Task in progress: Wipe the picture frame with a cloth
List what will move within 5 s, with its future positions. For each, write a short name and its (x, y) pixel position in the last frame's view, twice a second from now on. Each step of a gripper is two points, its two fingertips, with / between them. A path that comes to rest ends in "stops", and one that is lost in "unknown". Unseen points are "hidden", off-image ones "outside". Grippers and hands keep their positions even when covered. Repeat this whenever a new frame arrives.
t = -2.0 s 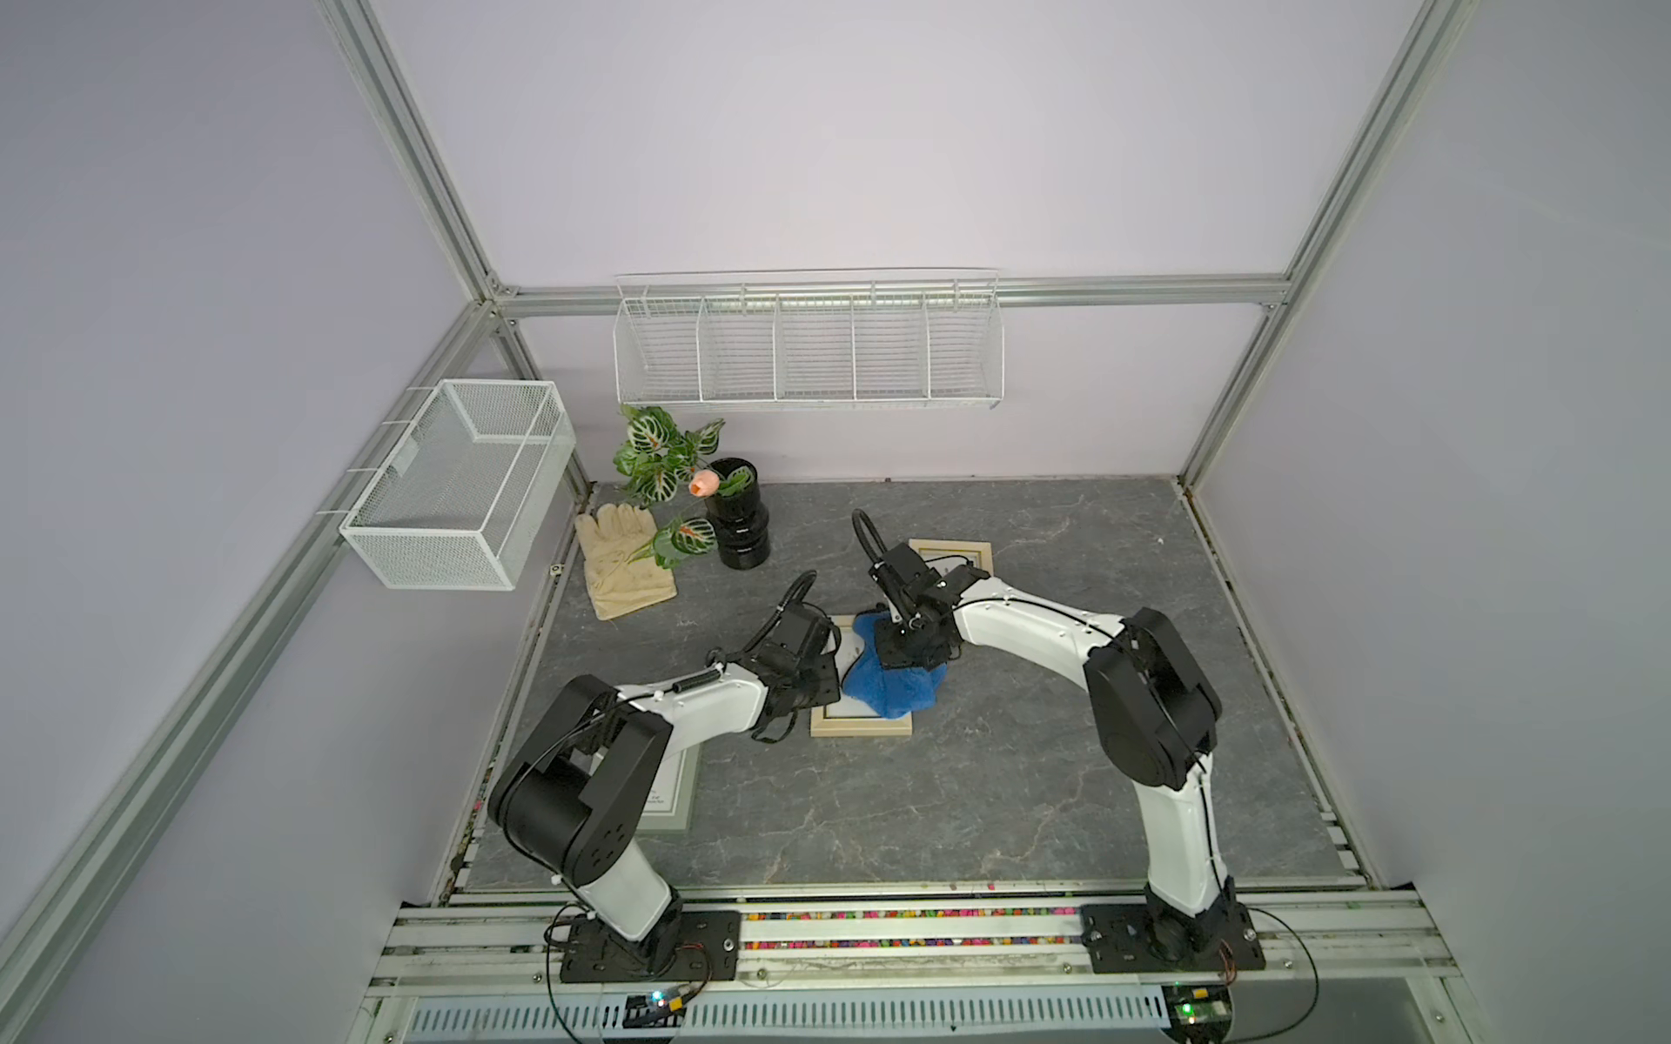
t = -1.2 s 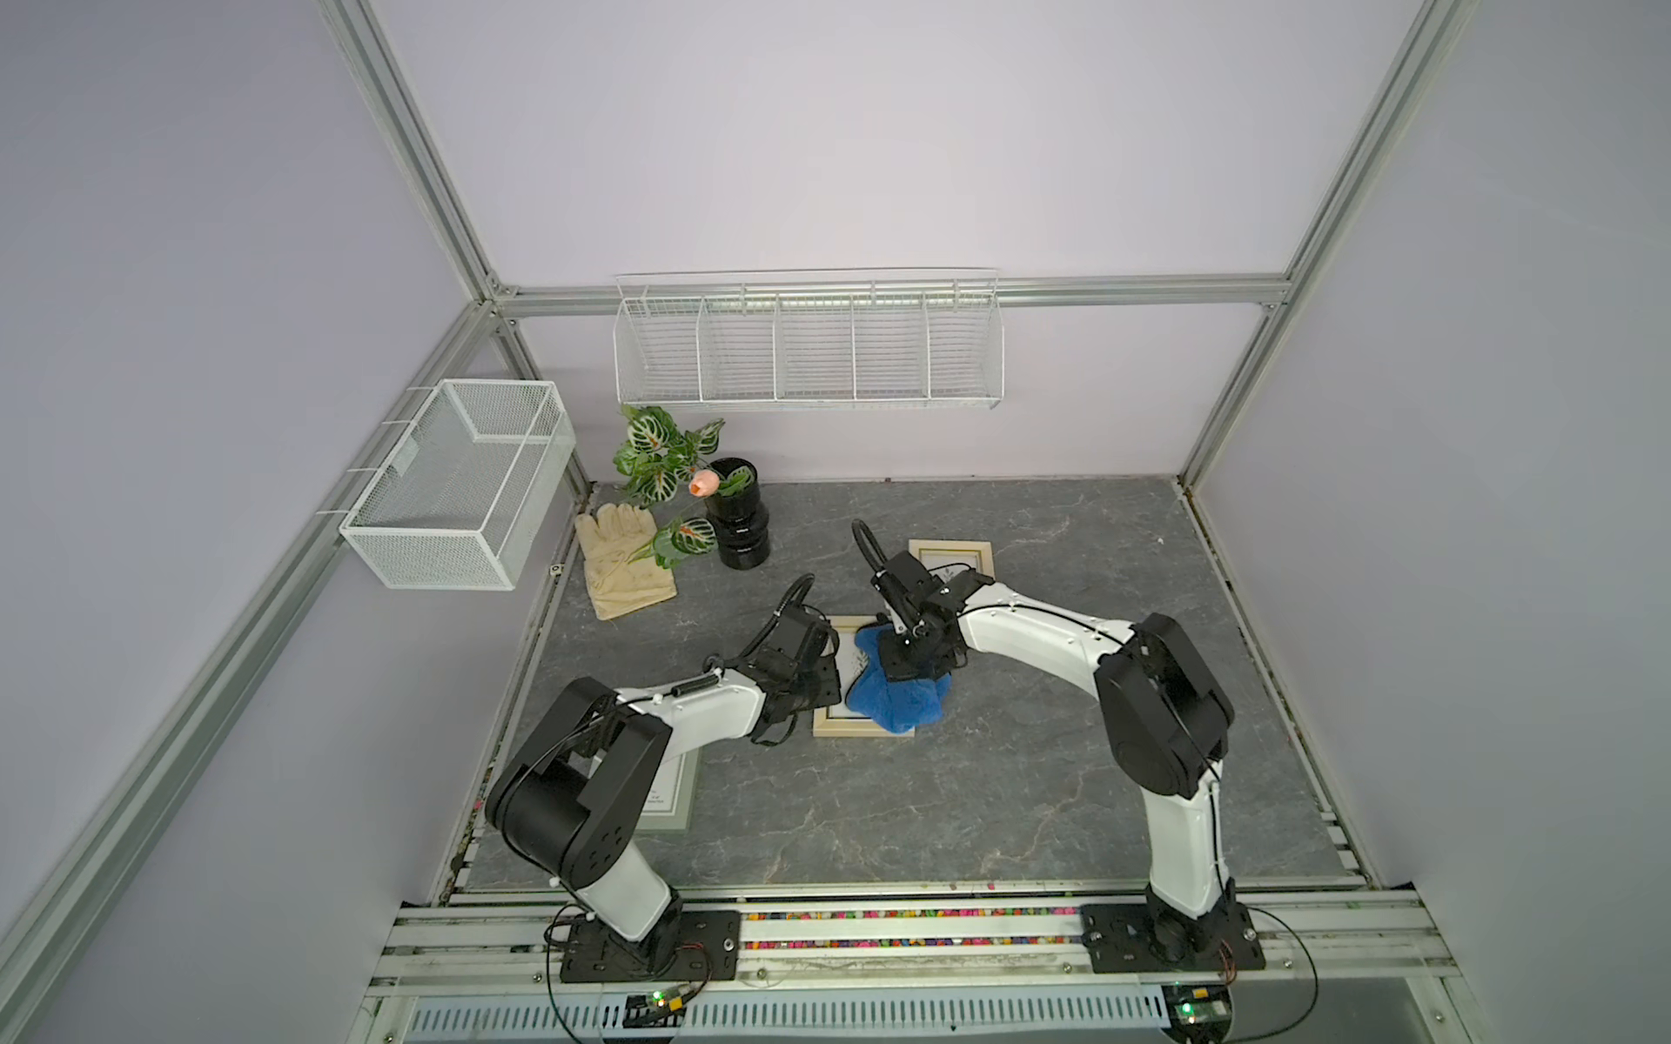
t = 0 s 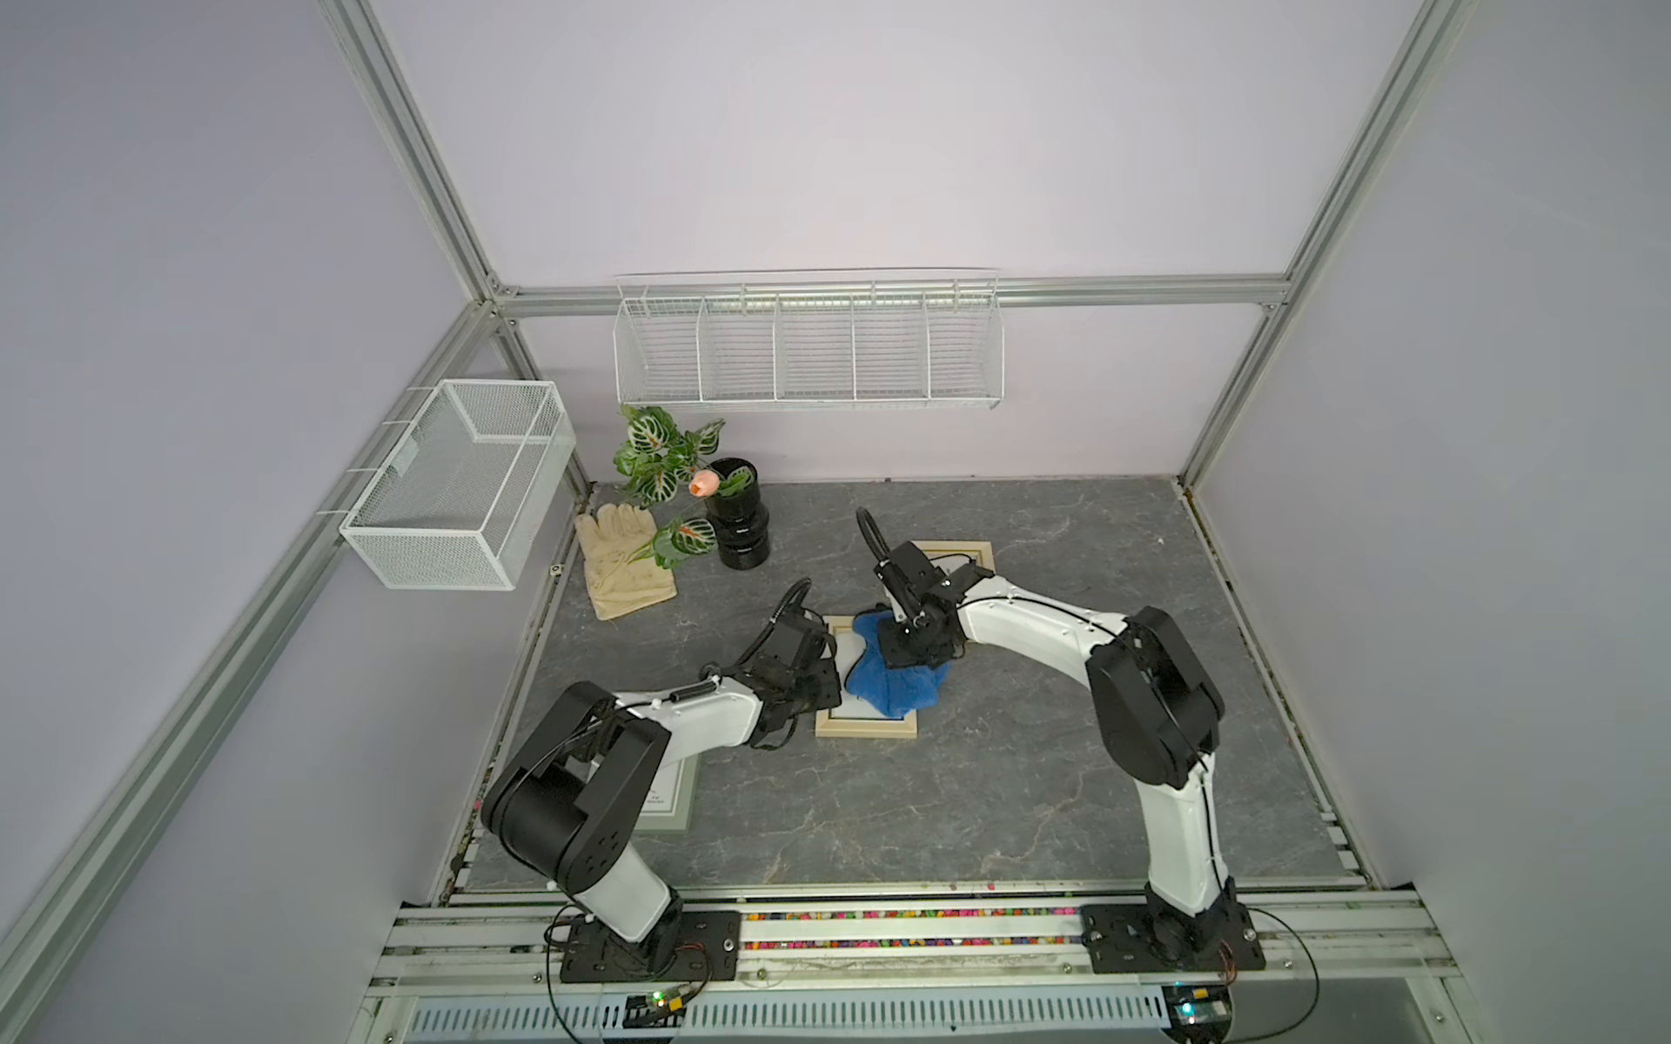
blue cloth: (895, 666) (893, 656) (891, 647) (877, 642) (874, 644) (913, 662) (907, 658) (903, 700) stops
robot's right gripper: (893, 656)/(896, 656) (881, 637)/(883, 636) (891, 631)/(894, 631) (864, 632)/(867, 631) (850, 633)/(854, 633) (914, 675)/(917, 674) (899, 645)/(902, 645) (889, 694)/(892, 694) (899, 682)/(902, 682) (895, 685)/(898, 685) (886, 691)/(889, 691)

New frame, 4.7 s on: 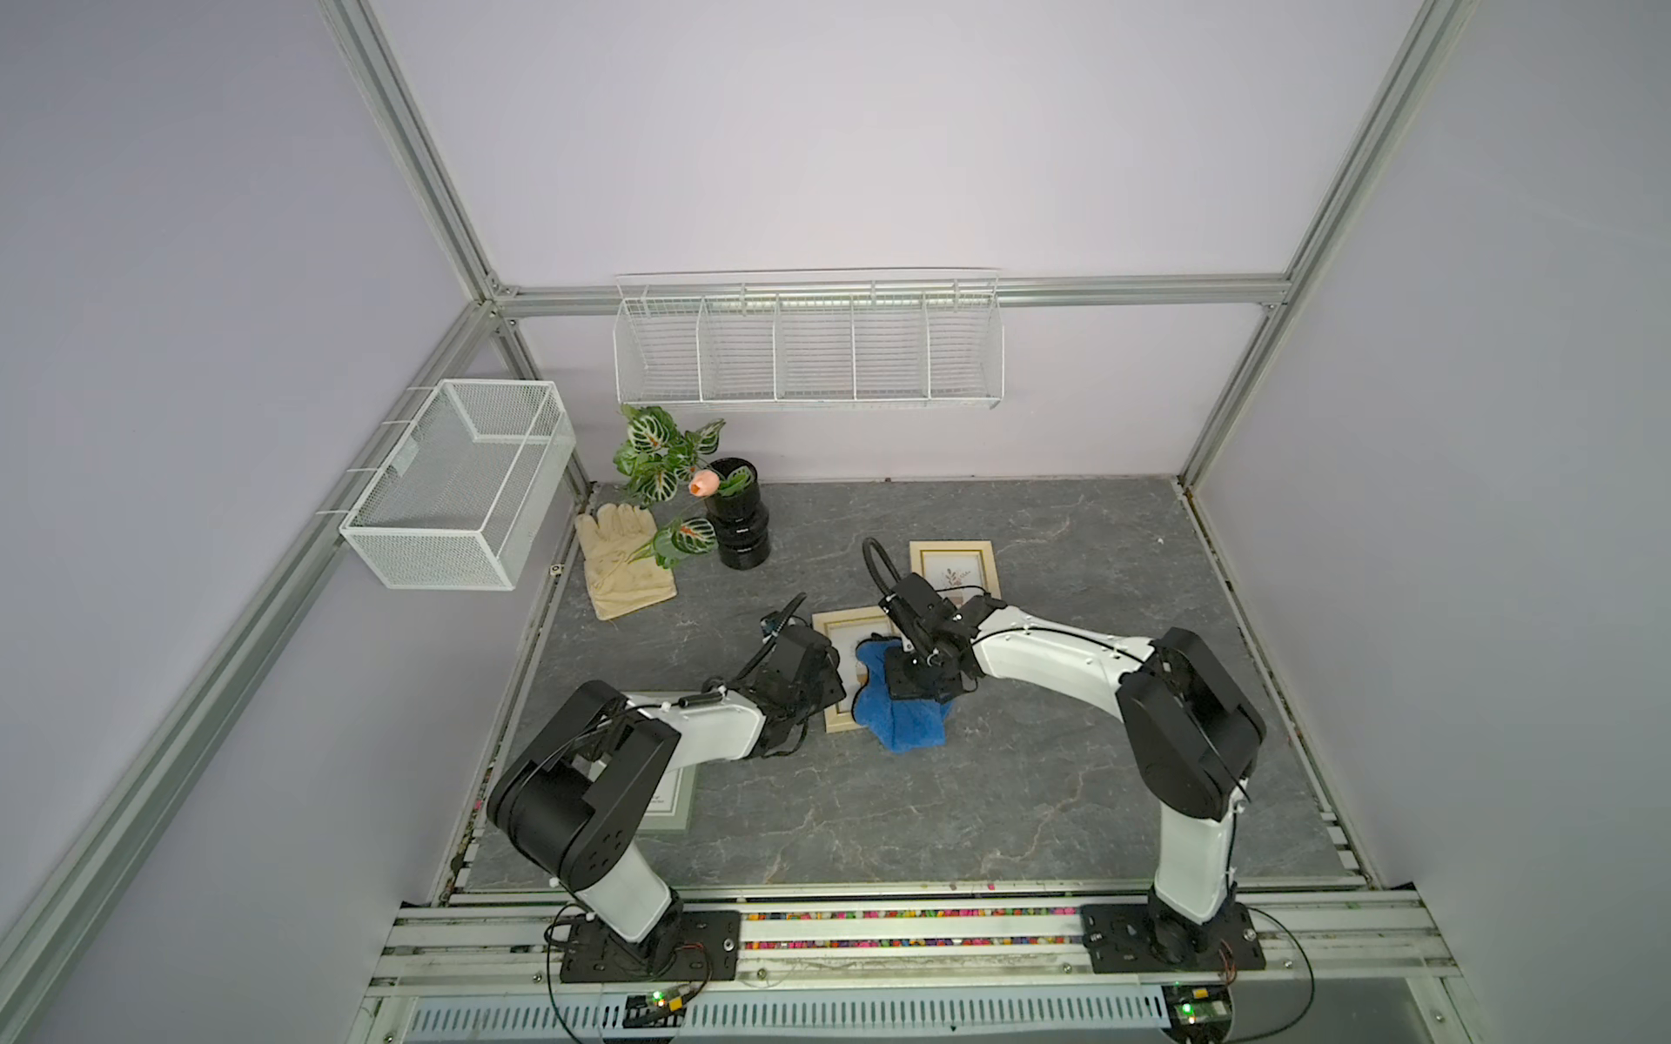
blue cloth: (901, 694) (896, 695) (885, 699) (891, 698) (903, 695) (889, 698) (877, 691) (869, 670) (861, 649) (858, 636) (862, 634)
robot's right gripper: (896, 687)/(899, 687) (906, 686)/(909, 686) (897, 689)/(900, 689) (878, 696)/(881, 696) (882, 696)/(885, 696) (894, 690)/(897, 690) (902, 674)/(906, 674) (896, 645)/(899, 644) (856, 622)/(859, 621) (869, 621)/(871, 621) (853, 624)/(856, 624)

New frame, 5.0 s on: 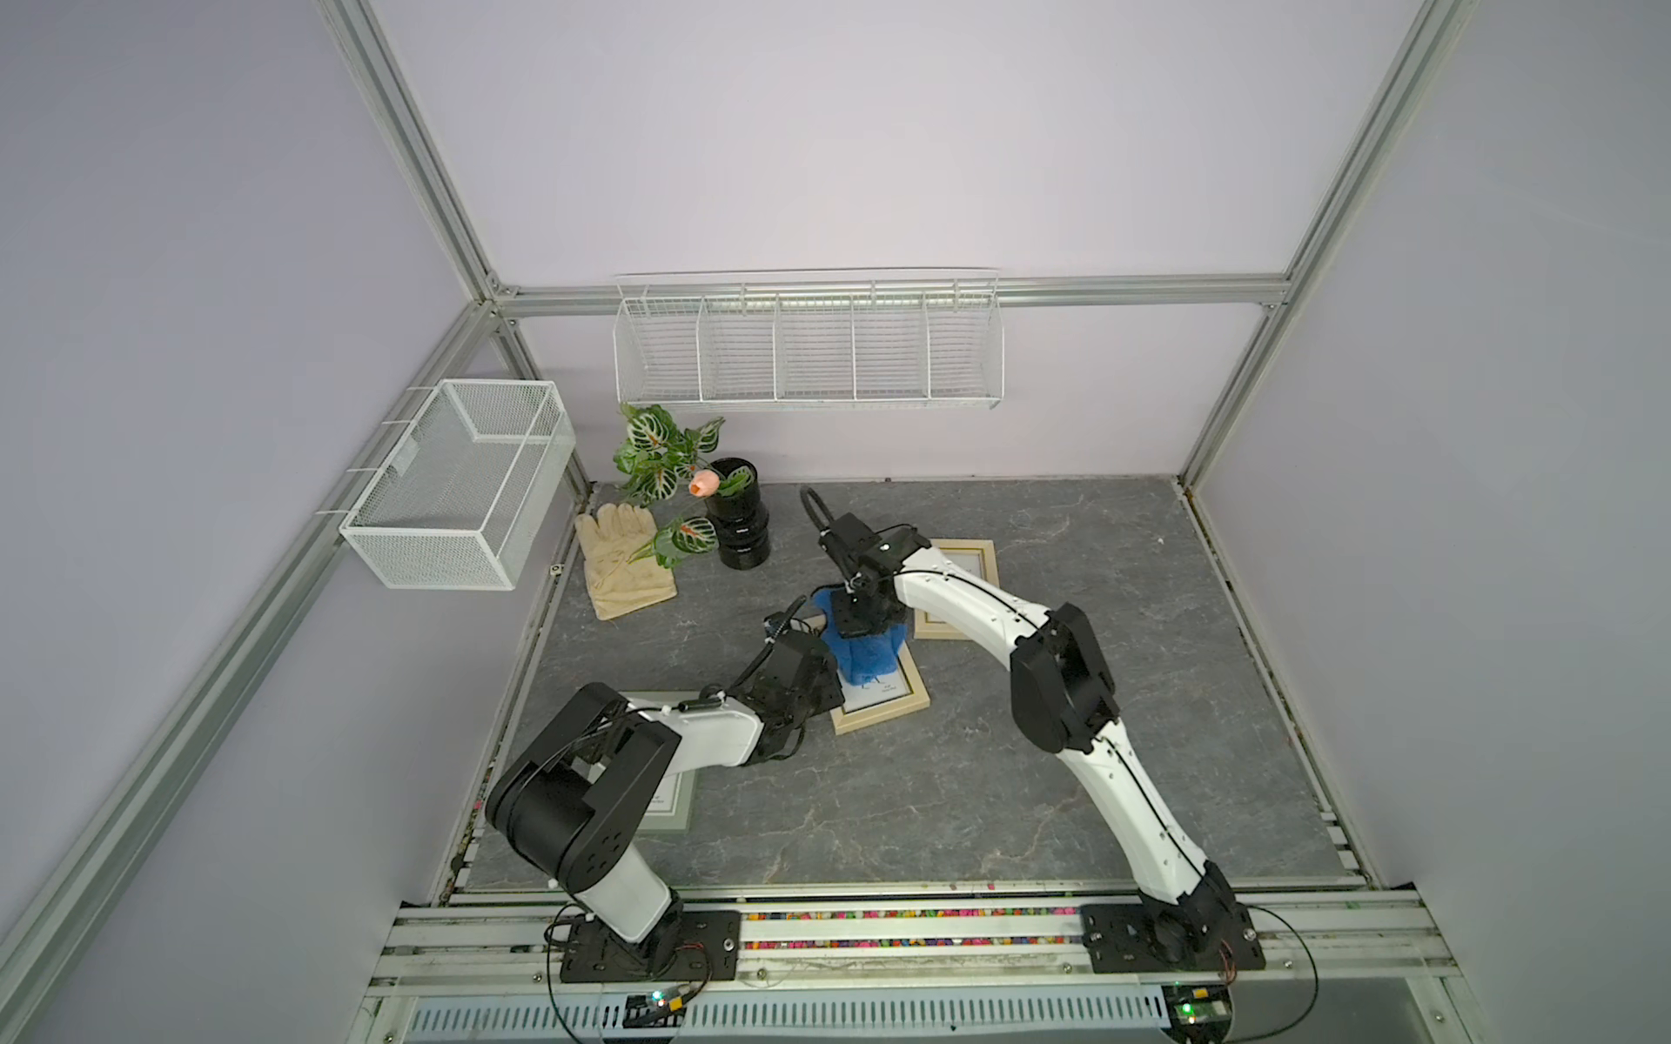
blue cloth: (862, 634) (898, 671) (895, 668) (893, 663) (892, 677) (885, 658) (889, 655) (888, 662) (874, 667) (877, 683) (892, 691)
robot's right gripper: (853, 624)/(856, 624) (892, 659)/(895, 659) (891, 659)/(894, 658) (886, 653)/(889, 653) (890, 673)/(893, 673) (858, 641)/(861, 641) (853, 638)/(856, 638) (887, 683)/(891, 683) (853, 643)/(856, 643) (879, 682)/(882, 682) (893, 682)/(896, 682)

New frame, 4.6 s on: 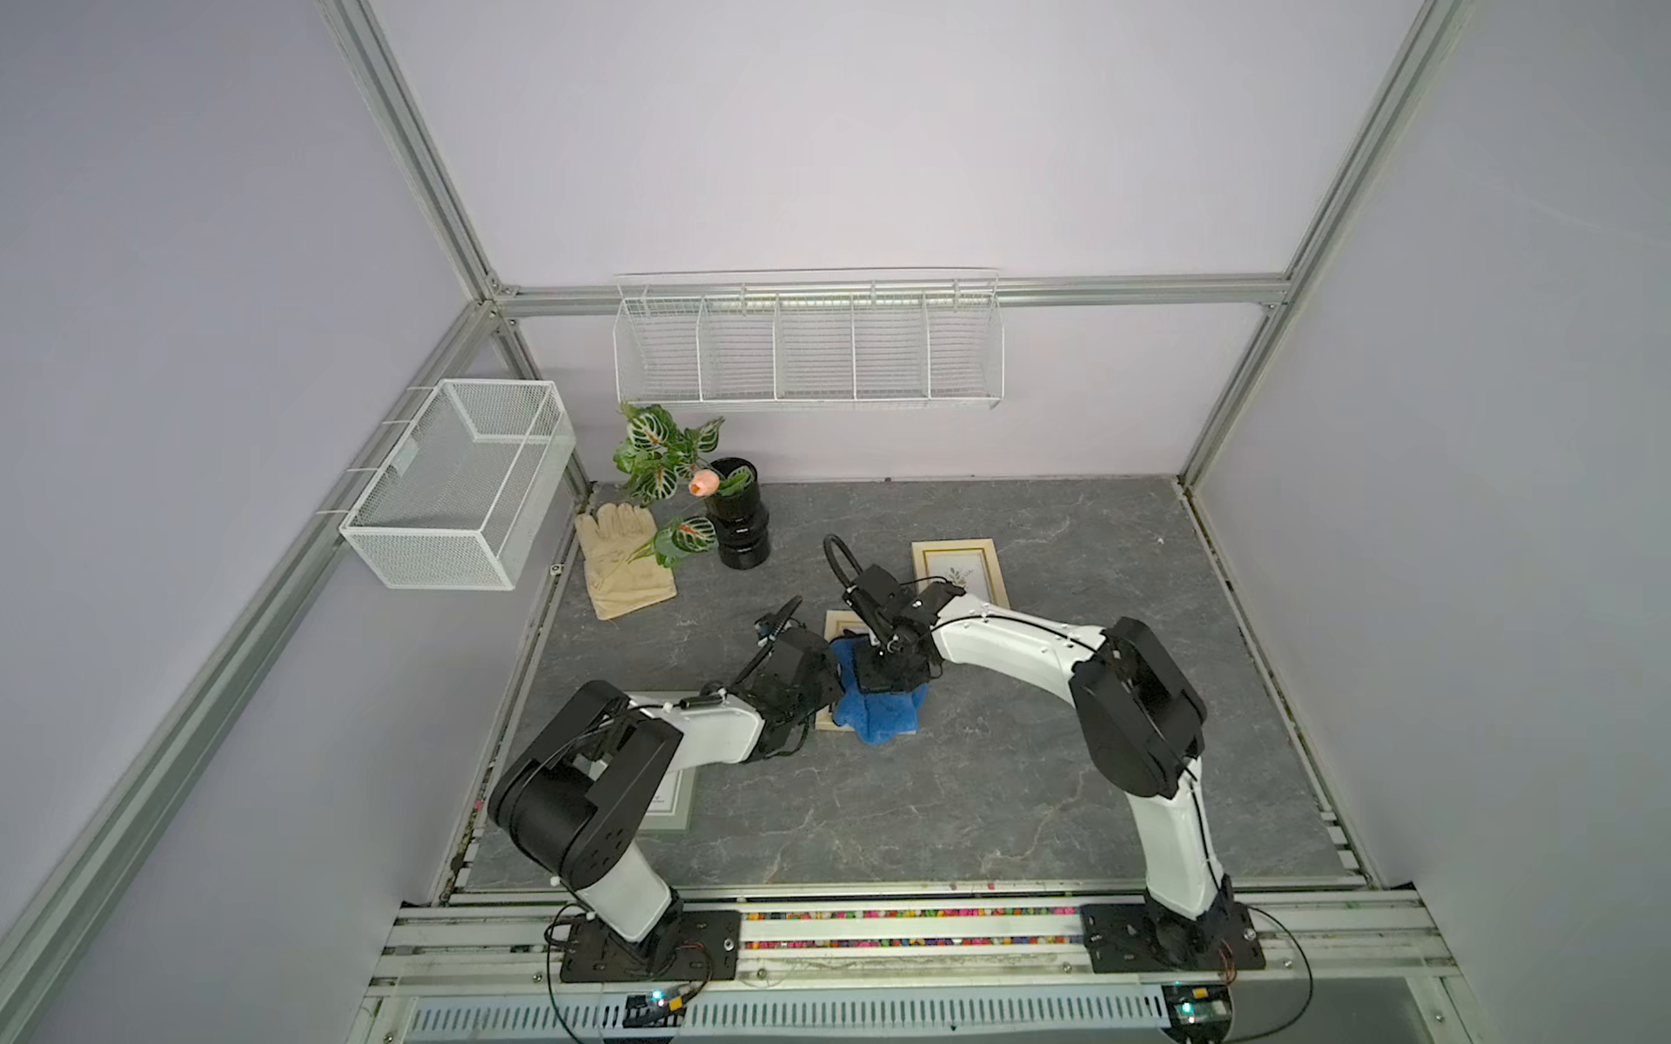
blue cloth: (877, 686) (895, 692) (895, 697) (890, 696) (884, 695) (894, 654) (912, 679) (926, 680) (933, 668) (921, 658) (910, 655)
robot's left gripper: (817, 688)/(833, 678) (818, 690)/(834, 680) (818, 690)/(833, 680) (818, 691)/(833, 680) (818, 691)/(833, 680) (819, 690)/(835, 679) (821, 687)/(836, 677) (817, 690)/(840, 677) (804, 683)/(845, 670) (874, 671)/(919, 675) (897, 676)/(937, 682)
robot's right gripper: (868, 682)/(871, 682) (888, 686)/(891, 686) (891, 692)/(893, 692) (885, 697)/(887, 697) (866, 690)/(869, 690) (883, 635)/(887, 635) (913, 666)/(916, 666) (911, 663)/(914, 663) (949, 664)/(952, 664) (920, 648)/(923, 649) (896, 644)/(899, 646)

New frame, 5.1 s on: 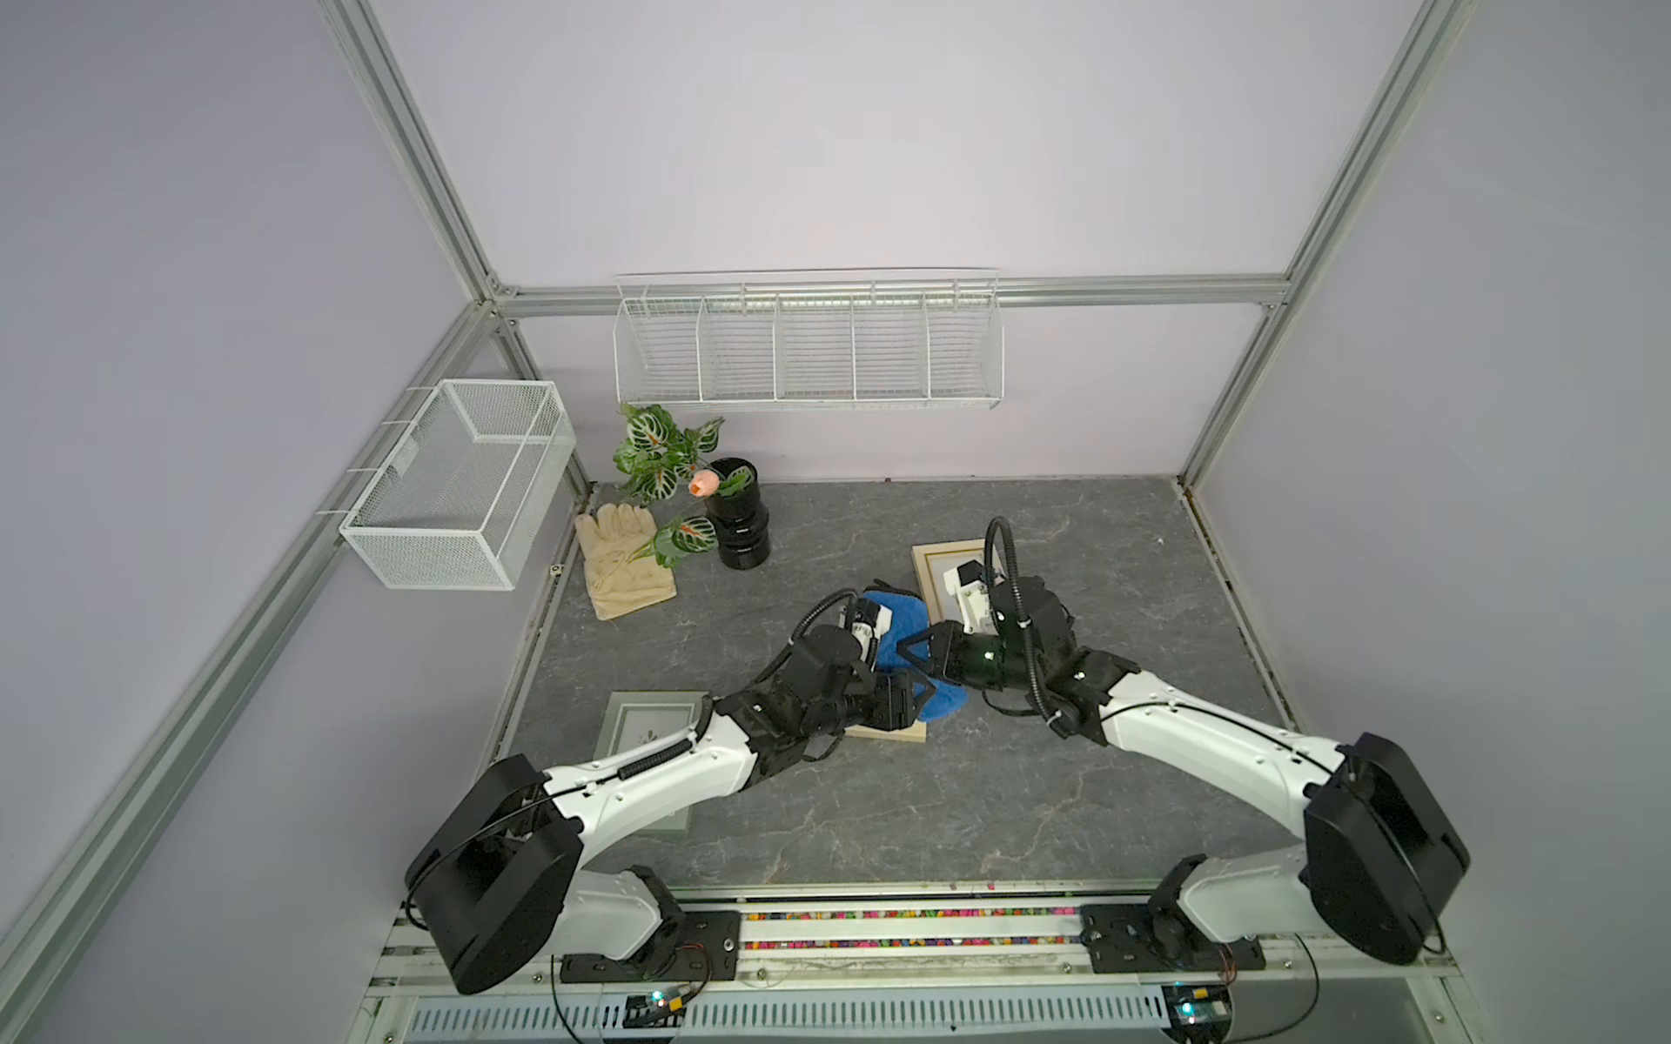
blue cloth: (909, 655) (882, 639) (807, 639) (817, 650) (862, 639) (880, 624) (882, 616) (885, 612) (878, 609) (875, 608) (864, 647)
robot's left gripper: (900, 679)/(933, 684) (870, 664)/(875, 664) (799, 657)/(805, 656) (808, 665)/(813, 665) (856, 654)/(861, 653) (885, 641)/(889, 639) (882, 632)/(887, 631) (874, 628)/(879, 626) (851, 626)/(856, 625) (872, 623)/(877, 621) (842, 647)/(847, 645)
robot's right gripper: (895, 648)/(899, 649) (899, 650)/(934, 660) (921, 699)/(970, 706) (894, 711)/(934, 713) (906, 714)/(928, 713) (908, 712)/(924, 710) (908, 706)/(922, 705) stops

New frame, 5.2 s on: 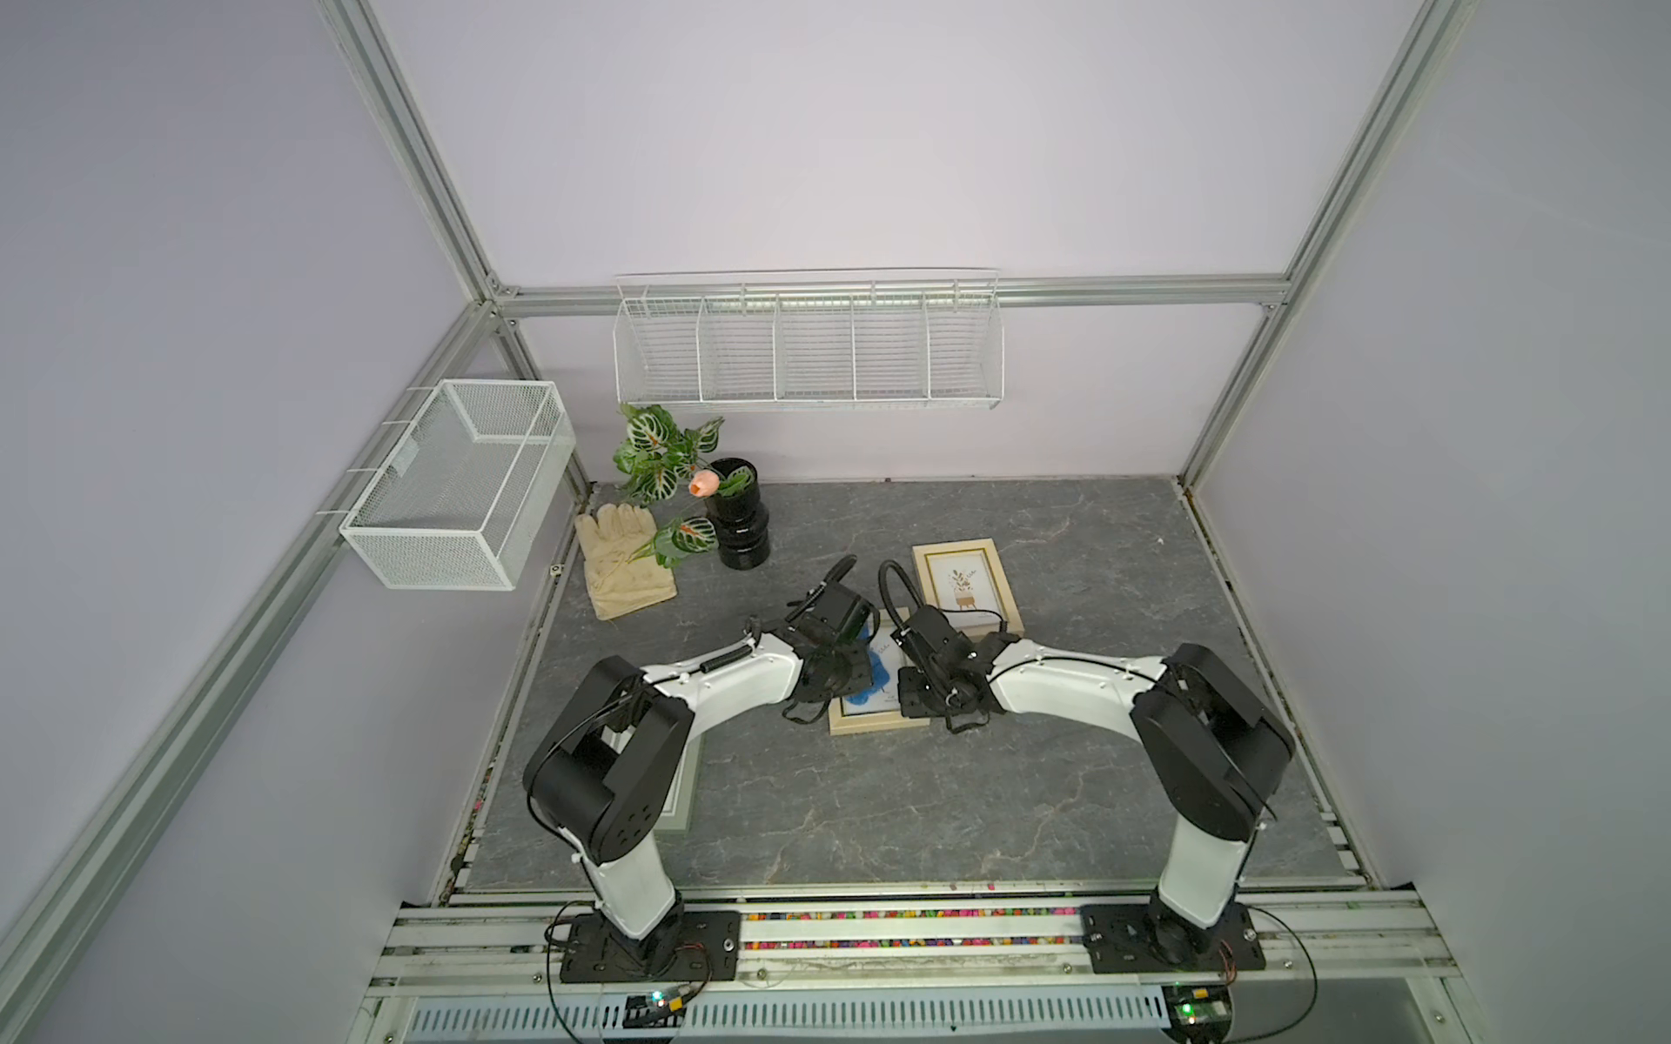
blue cloth: (859, 663) (845, 635) (859, 666) (859, 683) (853, 683) (847, 684) (844, 657) (843, 637) (843, 637) (869, 619) (867, 613)
robot's left gripper: (847, 676)/(852, 675) (838, 643)/(843, 641) (848, 689)/(853, 687) (846, 714)/(851, 712) (879, 698)/(884, 695) (853, 712)/(858, 710) (844, 700)/(849, 698) (834, 669)/(839, 667) (834, 658)/(840, 655) (870, 636)/(875, 633) (862, 626)/(867, 624)

